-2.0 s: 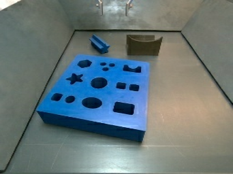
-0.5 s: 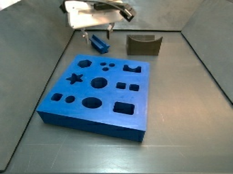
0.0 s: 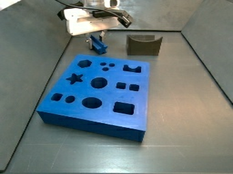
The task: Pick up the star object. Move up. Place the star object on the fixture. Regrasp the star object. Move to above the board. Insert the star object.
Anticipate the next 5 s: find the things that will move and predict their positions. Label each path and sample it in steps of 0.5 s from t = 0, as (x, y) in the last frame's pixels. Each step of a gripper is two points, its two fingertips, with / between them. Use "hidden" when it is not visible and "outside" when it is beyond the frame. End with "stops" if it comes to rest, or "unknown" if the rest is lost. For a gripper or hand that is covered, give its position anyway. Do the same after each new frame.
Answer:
blue star peg: (98, 45) (98, 45) (100, 45) (99, 40) (99, 28) (99, 17) (99, 5) (103, 2) (113, 3) (124, 2) (135, 1)
gripper: (101, 46)/(93, 48) (101, 46)/(93, 48) (102, 46)/(94, 48) (102, 41)/(94, 43) (102, 30)/(93, 32) (101, 18)/(93, 20) (100, 3)/(91, 4) (108, 4)/(98, 5) (120, 8)/(110, 8) (131, 11)/(121, 11) (141, 3)/(131, 4)

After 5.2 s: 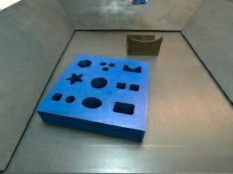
blue star peg: (139, 0) (144, 2) (145, 12) (144, 27) (144, 36) stops
gripper: (145, 3)/(134, 3) (151, 3)/(141, 2) (149, 19)/(139, 19) (149, 35)/(139, 35) (149, 41)/(140, 41) (156, 34)/(135, 34) (160, 17)/(137, 17) (165, 3)/(139, 2) (168, 2)/outside (166, 2)/outside (164, 0)/outside

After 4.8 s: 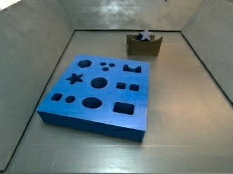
blue star peg: (144, 37) (144, 37) (144, 37) (144, 37) (144, 37) (145, 36) (145, 36) (147, 27) (151, 16) (154, 5) hidden
gripper: (165, 1)/outside outside outside outside (157, 13)/(133, 12) (154, 28)/(133, 28) (153, 39)/(133, 39) (149, 39)/(137, 39) (153, 26)/(143, 26) (160, 7)/(149, 7) outside

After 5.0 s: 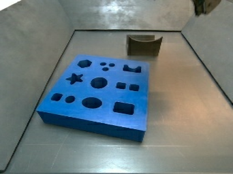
blue star peg: hidden hidden hidden (118, 0) (116, 2) (111, 10) (99, 24) (82, 38) (75, 48) (72, 56) (72, 61)
gripper: outside outside outside outside outside outside (109, 22)/(91, 25) (90, 35)/(73, 38) (83, 44)/(67, 48) (81, 50)/(65, 55) (78, 55)/(63, 60)

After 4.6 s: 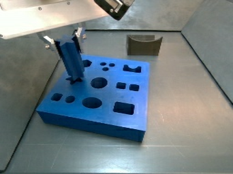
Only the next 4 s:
blue star peg: (72, 58) (72, 62) (72, 66) (72, 68) (72, 70) (72, 72) (71, 74) (70, 76) (69, 78)
blue board with shaped holes: (99, 97) (101, 99) (102, 101) (103, 101) (103, 102) (101, 102) (99, 102) (97, 102) (94, 101)
gripper: (80, 52)/(64, 57) (78, 56)/(63, 61) (81, 60)/(65, 65) (81, 64)/(65, 69) (80, 64)/(65, 69) (80, 67)/(64, 72) (78, 70)/(63, 74) (77, 72)/(62, 76) (76, 74)/(61, 78)

